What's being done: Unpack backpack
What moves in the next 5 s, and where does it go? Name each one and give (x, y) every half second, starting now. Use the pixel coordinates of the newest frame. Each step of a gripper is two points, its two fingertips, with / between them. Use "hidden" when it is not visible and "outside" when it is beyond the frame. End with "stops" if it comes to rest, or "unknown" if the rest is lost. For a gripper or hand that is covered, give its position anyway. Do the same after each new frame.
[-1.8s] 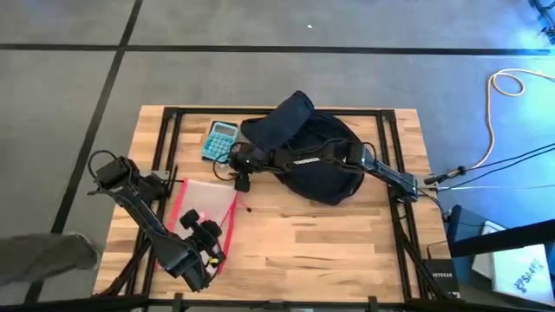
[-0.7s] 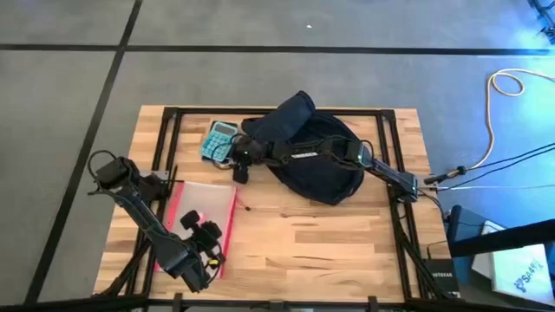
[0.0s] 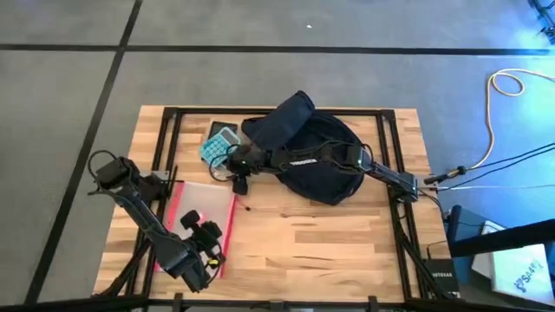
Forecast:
white cable: hidden hidden hidden (217, 179) (234, 212) (254, 236) (261, 231) (262, 221) (261, 220) stops
left gripper: (215, 226)/(219, 231) (215, 226)/(219, 231) (213, 228)/(217, 232) (212, 230)/(216, 234) (216, 231)/(219, 235) (228, 229)/(229, 232) (240, 228)/(241, 234) (248, 227)/(250, 238) (251, 225)/(253, 239) stops
right gripper: (228, 157)/(226, 166) (227, 162)/(225, 170) (224, 168)/(223, 176) (224, 177)/(223, 185) (241, 209)/(241, 214) (261, 235)/(261, 240) (267, 235)/(267, 239) (267, 227)/(267, 232) (265, 229)/(264, 233) (263, 231)/(262, 235) (261, 233)/(260, 238)

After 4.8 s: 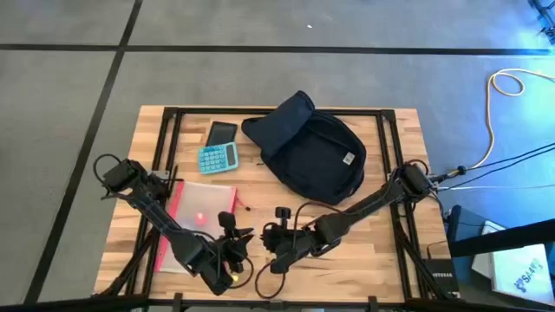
right gripper: (261, 233)/(260, 237) (261, 234)/(260, 238) (261, 234)/(260, 238) (261, 234)/(260, 238) (261, 233)/(260, 238) (262, 231)/(261, 236) (262, 230)/(261, 235) (266, 224)/(263, 233) (279, 217)/(275, 234) (281, 215)/(277, 230) (280, 214)/(276, 227)

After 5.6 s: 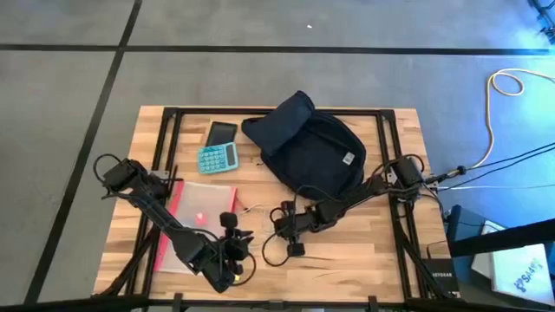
white cable: (259, 221) (262, 220) (265, 218) (267, 215) (265, 213) (261, 205) (257, 204) (256, 204) (256, 204) (258, 209) (259, 218)
left gripper: (253, 231)/(254, 237) (247, 225)/(250, 229) (242, 214)/(246, 218) (239, 204)/(245, 209) (239, 203)/(245, 207) (238, 203)/(245, 208) (239, 205)/(245, 210) (239, 205)/(245, 210) (240, 207)/(246, 211) (249, 215)/(254, 220) (256, 225)/(261, 230)
right gripper: (278, 213)/(274, 225) (286, 218)/(282, 229) (292, 223)/(288, 234) (287, 229)/(282, 248) (280, 222)/(271, 245) (276, 203)/(266, 221) (263, 204)/(256, 220) (261, 204)/(256, 220) (264, 207)/(260, 220) (267, 207)/(265, 224) (266, 213)/(264, 231)

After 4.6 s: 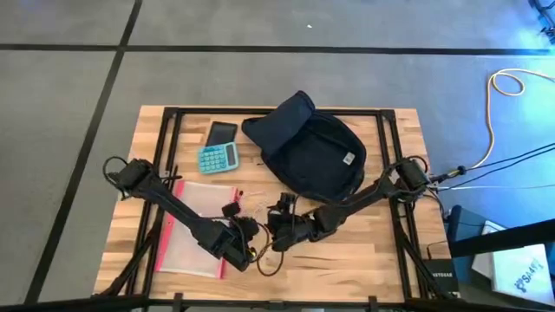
white cable: (258, 211) (259, 219) (259, 221) (258, 222) (255, 222) (253, 222) (238, 203) (219, 175) (219, 161) (216, 158) (212, 157)
left gripper: (251, 218)/(256, 222) (258, 227)/(262, 232) (257, 227)/(261, 232) (257, 227)/(261, 232) (254, 227)/(257, 233) (250, 226)/(253, 234) (243, 229)/(245, 235) (235, 233)/(237, 238) (235, 237)/(237, 242) (230, 240)/(232, 246) (222, 240)/(224, 245)
right gripper: (267, 207)/(266, 225) (266, 214)/(264, 232) (265, 216)/(263, 231) (264, 219)/(262, 230) (262, 219)/(261, 228) (259, 219)/(260, 226) (246, 201)/(247, 207) (229, 174)/(230, 179) (227, 154)/(228, 161) (226, 156)/(226, 163) (224, 159)/(224, 165)

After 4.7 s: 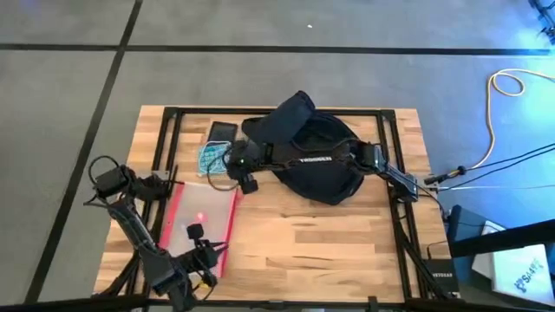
teal calculator: (218, 159) (213, 158) (209, 157) (207, 157) (207, 157) (206, 156) (206, 155) (207, 156) (207, 157) stops
left gripper: (227, 242)/(229, 247) (218, 239)/(220, 243) (209, 235)/(212, 240) (207, 234)/(209, 238) (205, 223)/(209, 227) (201, 193)/(206, 198) (200, 157)/(207, 161) (204, 144)/(210, 149) (210, 141)/(215, 146) (213, 138)/(217, 145) (214, 139)/(217, 149)
right gripper: (225, 159)/(225, 166) (223, 158)/(223, 164) (220, 157)/(221, 163) (219, 154)/(218, 163) (220, 150)/(215, 164) (222, 149)/(215, 164) (223, 150)/(217, 165) (224, 150)/(218, 165) (225, 149)/(220, 165) (225, 151)/(219, 166) (224, 155)/(217, 169)

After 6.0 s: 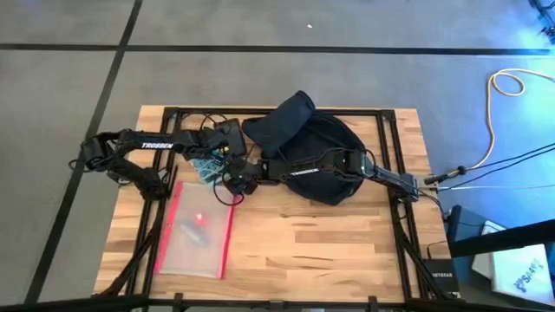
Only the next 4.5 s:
white cable: (209, 166) (209, 167) (209, 168) (209, 169) (209, 169) (208, 169) (207, 169) (207, 172) (209, 175) (209, 178)
left gripper: (217, 142)/(219, 155) (217, 143)/(218, 156) (217, 143)/(218, 157) (217, 143)/(217, 157) (216, 144)/(216, 158) (216, 145)/(213, 159) (214, 146)/(207, 161) (215, 150)/(208, 164) (216, 153)/(209, 167) (215, 158)/(206, 171)
right gripper: (225, 159)/(219, 173) (224, 164)/(216, 178) (223, 166)/(215, 180) (223, 166)/(215, 181) (223, 166)/(215, 181) (223, 165)/(214, 181) (226, 165)/(209, 185) (226, 167)/(212, 187) (226, 170)/(212, 188) (226, 172)/(212, 190)

